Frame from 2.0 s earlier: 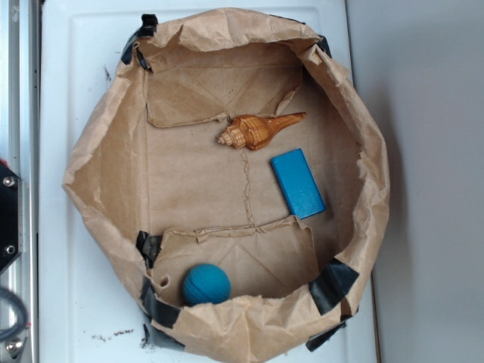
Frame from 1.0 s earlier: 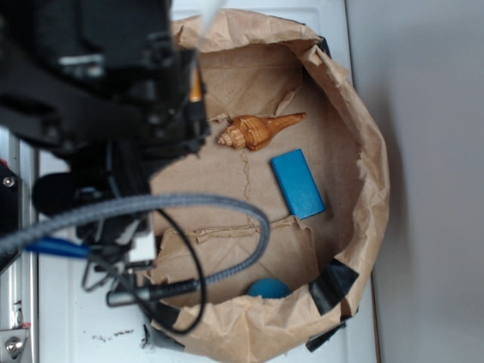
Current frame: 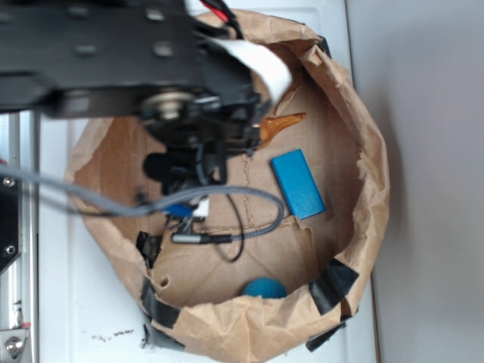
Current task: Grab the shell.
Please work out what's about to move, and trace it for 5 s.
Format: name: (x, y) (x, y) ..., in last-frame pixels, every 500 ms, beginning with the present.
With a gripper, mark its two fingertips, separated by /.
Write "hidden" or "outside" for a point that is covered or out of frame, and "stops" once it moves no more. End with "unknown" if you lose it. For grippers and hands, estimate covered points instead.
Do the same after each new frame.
orange spiral shell: (256, 131) (256, 131) (256, 131) (249, 137) (245, 141) stops
robot gripper: (198, 208)/(200, 121) (213, 185)/(221, 107) (240, 171)/(250, 98) (206, 194)/(213, 120) (195, 194)/(200, 118) (220, 158)/(225, 82) (245, 123)/(250, 45) (230, 139)/(237, 61) (226, 161)/(234, 80) (231, 179)/(239, 93) (257, 192)/(261, 102)

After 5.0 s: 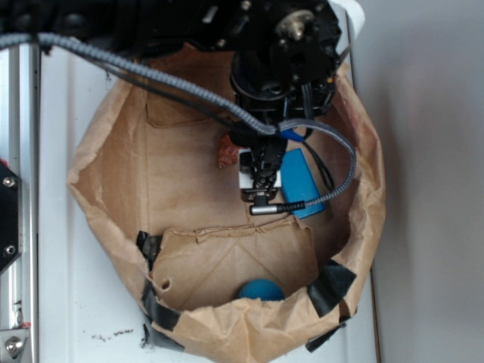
robot gripper: (257, 192)/(261, 102) (265, 190)/(266, 102) (241, 197)/(244, 115) (220, 204)/(224, 126) (206, 212)/(209, 133) (192, 219)/(195, 141) (209, 189)/(216, 106) (247, 161)/(250, 78) (269, 154)/(270, 70) (265, 178)/(267, 88) (270, 186)/(271, 99)

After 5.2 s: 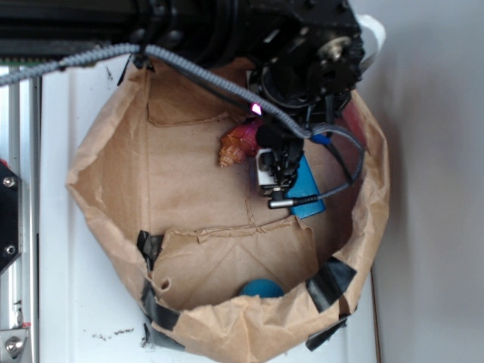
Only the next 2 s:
robot gripper: (273, 188)/(274, 102) (233, 209)/(235, 129) (220, 210)/(225, 137) (208, 212)/(215, 143) (223, 189)/(225, 119)

